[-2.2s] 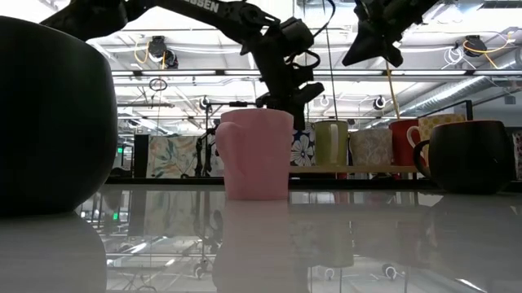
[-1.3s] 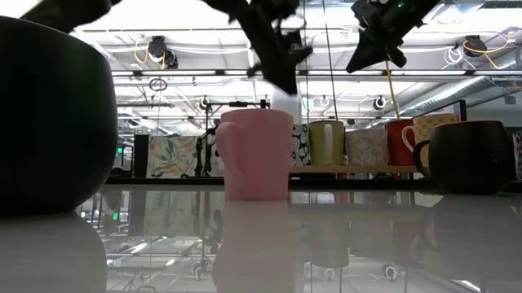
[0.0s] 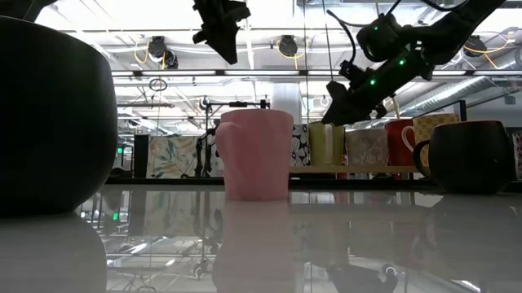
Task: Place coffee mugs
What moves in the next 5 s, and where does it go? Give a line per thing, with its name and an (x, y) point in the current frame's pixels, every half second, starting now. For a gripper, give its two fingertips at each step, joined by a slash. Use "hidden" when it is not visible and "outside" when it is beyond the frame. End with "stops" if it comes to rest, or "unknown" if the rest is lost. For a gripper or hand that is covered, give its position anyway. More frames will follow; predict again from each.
round black mug: (468, 157) (468, 157) (468, 157) (468, 157) (468, 157) (468, 157) (468, 157) (470, 157) (479, 157) (458, 140) (386, 84)
robot's left gripper: (234, 64)/(236, 64) (238, 61)/(241, 60) (242, 58)/(244, 57) (242, 58)/(245, 56) (250, 53)/(254, 51) (263, 49)/(267, 47) (259, 62)/(262, 59) (265, 51)/(267, 48) (265, 39)/(267, 35) (274, 26)/(278, 20) (273, 28)/(278, 23)
robot's right gripper: (324, 121)/(336, 123) (319, 130)/(331, 131) (310, 128)/(322, 131) (310, 112)/(321, 117) (341, 66)/(350, 79) (377, 46)/(379, 61) (464, 71)/(462, 81) (477, 100)/(474, 108) (492, 138)/(489, 143) (480, 136)/(480, 137) (370, 70)/(370, 70)

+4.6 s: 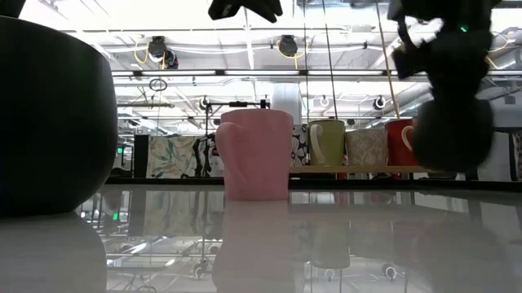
round black mug: (453, 136) (380, 81) (362, 76) (377, 101) (393, 122) (398, 138) (394, 138) (388, 139) stops
robot's left gripper: (274, 23)/(279, 18) (272, 30)/(277, 26) (268, 40)/(273, 37) (257, 44)/(262, 41) (256, 45)/(261, 42) (256, 45)/(261, 42) (256, 45)/(260, 42) (256, 45)/(259, 42) (251, 47)/(255, 44) (245, 63)/(250, 57) (249, 70)/(266, 51)
robot's right gripper: (453, 126)/(453, 126) (364, 66)/(364, 67) (346, 73)/(346, 73) (362, 96)/(363, 96) (379, 122)/(380, 122) (379, 136)/(380, 137) (375, 138)/(376, 138) (365, 138)/(371, 139) (362, 105)/(376, 109) (345, 68)/(356, 77) (345, 67)/(355, 77)

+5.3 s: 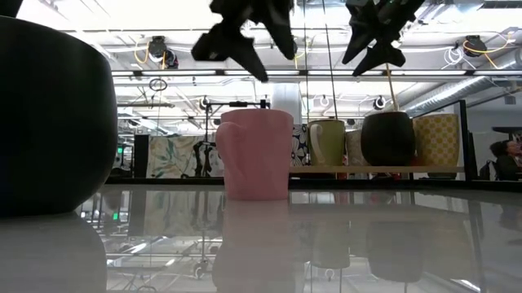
pink mug: (255, 154) (255, 154) (255, 154) (279, 125) (302, 97) (319, 87) (326, 104) (333, 122) (342, 137) (400, 158) (412, 162)
robot's left gripper: (263, 82)/(286, 61) (241, 112)/(261, 102) (260, 124)/(259, 124) (306, 84)/(307, 84) (315, 64)/(315, 64) (321, 51)/(322, 51) (339, 86)/(340, 86) (340, 106)/(342, 106) (343, 105)/(346, 104) (340, 106)/(347, 104) (342, 84)/(351, 80)
robot's right gripper: (343, 63)/(353, 74) (328, 39)/(335, 55) (321, 23)/(327, 41) outside/(329, 19) outside outside/(371, 5) outside outside outside outside (371, 2)/(375, 21)

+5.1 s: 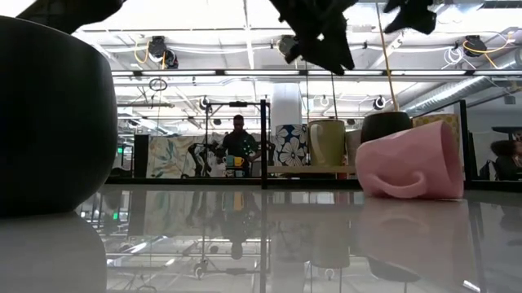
pink mug: (412, 162) (412, 162) (412, 162) (407, 156) (393, 142) (380, 128) (360, 109) (331, 82) (302, 56) (311, 74) (331, 106)
robot's left gripper: (341, 75)/(350, 70) (267, 62)/(273, 62) (249, 65)/(254, 66) (244, 64)/(249, 65) (244, 64)/(249, 65) (244, 64)/(250, 64) (245, 62)/(251, 61) (241, 52)/(249, 52) (226, 20)/(235, 19) (223, 5)/(230, 4) outside
robot's right gripper: (379, 9)/(381, 28) (454, 53)/(438, 76) (449, 79)/(426, 98) (442, 101)/(418, 104) (433, 121)/(415, 117) (403, 114)/(401, 114) (367, 62)/(367, 62) (360, 33)/(360, 33) (318, 34)/(318, 34) (339, 66)/(339, 66) (342, 89)/(342, 89)

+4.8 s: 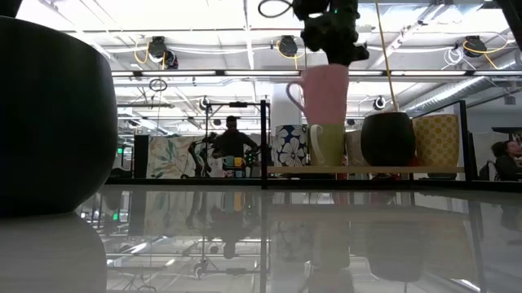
pink mug: (322, 94) (344, 123) (354, 141) (346, 142) (342, 143) (341, 143) (341, 143) (341, 143) (343, 144) stops
robot's left gripper: outside outside outside outside (238, 9)/(246, 6) (239, 8)/(245, 6) outside outside (231, 4)/(237, 2) (232, 12)/(239, 11) (235, 19)/(241, 14)
robot's right gripper: (336, 79)/(336, 79) (344, 108)/(344, 108) (352, 122)/(352, 122) (339, 123)/(339, 123) (341, 121)/(338, 119) (313, 84)/(316, 87) (295, 100)/(297, 100) (295, 128)/(295, 128) (306, 139)/(306, 139) (343, 147)/(343, 147) (360, 129)/(360, 129)

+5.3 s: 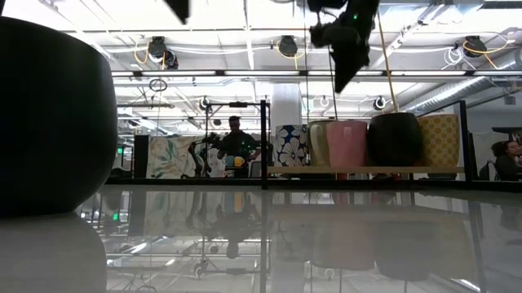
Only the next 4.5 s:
round black mug: (45, 116) (45, 116) (45, 116) (45, 116) (175, 65) (231, 54) (256, 52) (280, 50) (294, 68) (300, 100)
robot's left gripper: (189, 26)/(192, 20) (70, 33)/(87, 5) (14, 52)/(55, 37) outside (140, 89)/(142, 89) (216, 67)/(218, 67) (250, 65)/(251, 64) (271, 75)/(271, 74) (312, 79)/(313, 79) (294, 103)/(295, 103)
robot's right gripper: (339, 94)/(339, 94) (350, 100)/(350, 100) (354, 89)/(354, 89) (353, 87)/(353, 87) (357, 82)/(357, 82) (355, 76)/(355, 76) (330, 57)/(330, 57) (329, 41)/(329, 41) (343, 21)/(343, 21) outside

